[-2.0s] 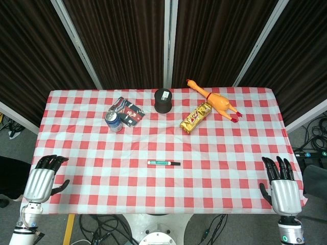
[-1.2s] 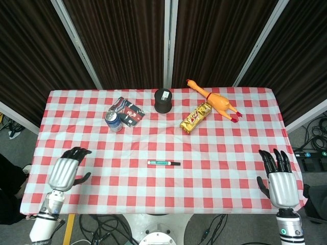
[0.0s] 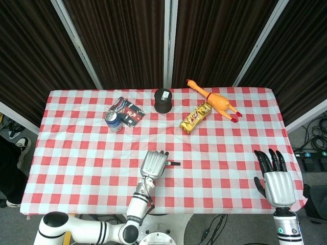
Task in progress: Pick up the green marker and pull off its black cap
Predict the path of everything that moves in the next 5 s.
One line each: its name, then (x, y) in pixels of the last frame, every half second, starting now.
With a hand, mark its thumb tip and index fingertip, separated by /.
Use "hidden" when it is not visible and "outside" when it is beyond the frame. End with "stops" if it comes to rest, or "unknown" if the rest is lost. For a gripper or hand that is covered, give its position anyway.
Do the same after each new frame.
green marker: (161, 163) (161, 163) (161, 163) (161, 163) (161, 162) (164, 161) (175, 162) (179, 160) stops
black marker cap: (176, 164) (176, 164) (176, 164) (175, 163) (176, 161) (179, 159) (191, 160) (194, 159) stops
left robot hand: (163, 166)/(167, 156) (162, 165)/(165, 158) (159, 164)/(162, 158) (158, 164)/(161, 159) (158, 164)/(160, 159) (160, 163)/(163, 157) (170, 164)/(173, 158) (174, 162)/(177, 155) stops
right robot hand: (256, 178)/(255, 151) (257, 178)/(256, 151) (257, 177)/(256, 151) (257, 177)/(258, 151) (259, 177)/(259, 151) (259, 177)/(260, 151) (236, 166)/(233, 153) (208, 160)/(203, 150) (199, 159)/(193, 151) (196, 159)/(191, 153) (195, 159)/(191, 154)

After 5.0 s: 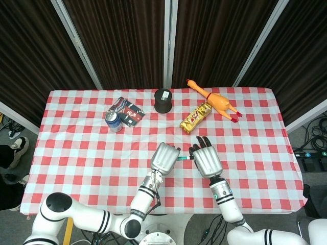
green marker: (179, 159) (178, 159) (178, 158) (177, 157) (172, 155) (166, 154) (164, 154) (163, 153) (159, 154) (151, 156) (151, 156)
black marker cap: (195, 158) (195, 158) (194, 157) (196, 155) (201, 154) (202, 156) (201, 158) (202, 163) stops
left robot hand: (174, 161)/(178, 154) (173, 161)/(178, 153) (173, 160)/(177, 153) (171, 159)/(175, 152) (166, 158)/(170, 150) (160, 156)/(164, 149) (159, 156)/(163, 148) (156, 155)/(161, 148) (153, 157)/(158, 149) (147, 157)/(152, 149) (139, 156)/(149, 138)
right robot hand: (195, 159)/(191, 154) (195, 159)/(190, 154) (195, 158)/(190, 154) (197, 157)/(193, 152) (201, 156)/(199, 151) (203, 158)/(200, 153) (202, 160)/(198, 152) (212, 164)/(206, 145) (243, 164)/(242, 142) (243, 167)/(243, 145) (247, 167)/(247, 145)

